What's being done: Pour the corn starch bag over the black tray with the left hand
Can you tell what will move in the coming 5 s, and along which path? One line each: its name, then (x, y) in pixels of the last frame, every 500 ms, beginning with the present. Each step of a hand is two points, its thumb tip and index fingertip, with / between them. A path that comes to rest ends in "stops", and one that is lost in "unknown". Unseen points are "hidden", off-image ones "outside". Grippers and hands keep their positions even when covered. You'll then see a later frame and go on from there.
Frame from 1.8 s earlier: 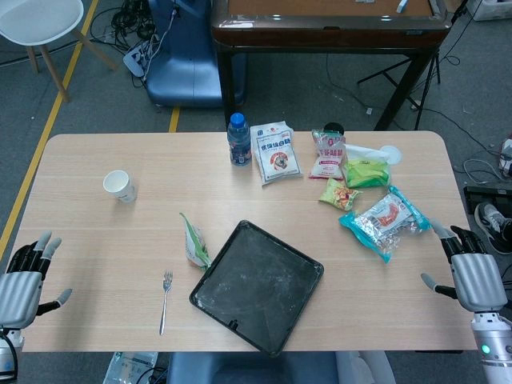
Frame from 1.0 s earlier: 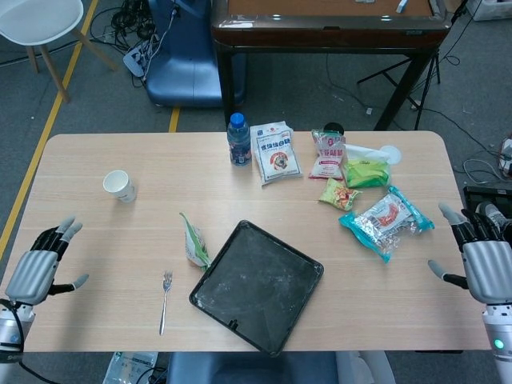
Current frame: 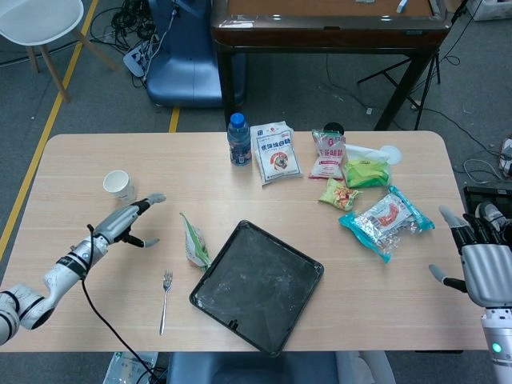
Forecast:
green and white corn starch bag: (196, 244) (196, 244) (197, 245) (190, 255) (193, 260) (193, 265) (186, 269) (187, 276) (187, 276) (183, 280) (173, 274)
metal fork: (165, 302) (165, 302) (165, 302) (165, 302) (165, 302) (160, 316) (154, 335) stops
left robot hand: (158, 240)/(165, 198) (180, 244)/(189, 204) (187, 248)/(199, 220) (176, 261)/(190, 238) (181, 266)/(190, 245) (181, 266)/(185, 249) (172, 265)/(175, 251) (171, 273)/(181, 248) (174, 280)/(186, 247) (174, 285)/(182, 267) (170, 279)/(170, 264)

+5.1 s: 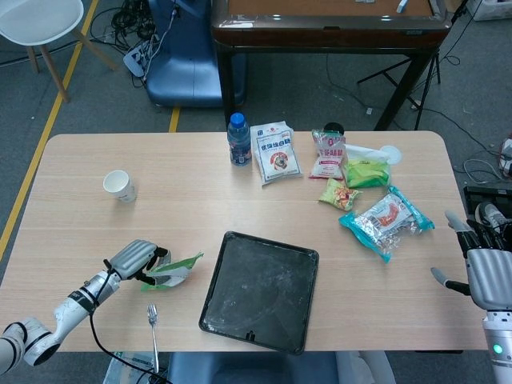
green and white corn starch bag: (171, 273) (166, 272) (188, 286) (183, 286) (184, 283) (183, 293) (188, 285) (191, 287) stops
left robot hand: (170, 278)/(169, 264) (164, 280)/(170, 266) (184, 294)/(192, 282) (185, 294)/(192, 280) (192, 292)/(186, 276) (192, 300)/(185, 286) (194, 292)/(188, 277) stops
right robot hand: (432, 269)/(446, 211) (430, 268)/(446, 211) (432, 270)/(449, 214) (435, 272)/(453, 215) (438, 272)/(458, 216) (440, 272)/(462, 216) (442, 272)/(464, 217) (445, 272)/(467, 218) (447, 273)/(470, 218) (448, 273)/(472, 219) (450, 274)/(475, 220)

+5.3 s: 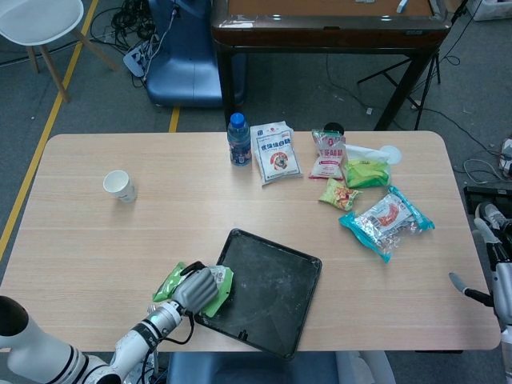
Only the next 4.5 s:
green and white corn starch bag: (193, 288) (200, 279) (193, 264) (193, 258) (196, 261) (199, 266) (197, 268) stops
left robot hand: (198, 294)/(192, 278) (200, 285)/(198, 269) (190, 274)/(200, 258) (191, 267)/(199, 250) (195, 271)/(202, 251) (192, 279)/(206, 245) (183, 282)/(202, 242) (165, 278)/(182, 238) (126, 267)/(133, 224) (79, 272)/(72, 228)
right robot hand: (450, 274)/(475, 219) (450, 273)/(476, 218) (447, 272)/(472, 218) (447, 271)/(470, 216) (447, 270)/(471, 216) (446, 270)/(470, 216) (445, 270)/(469, 215) (444, 269)/(467, 214) (438, 269)/(458, 214) (418, 273)/(426, 217)

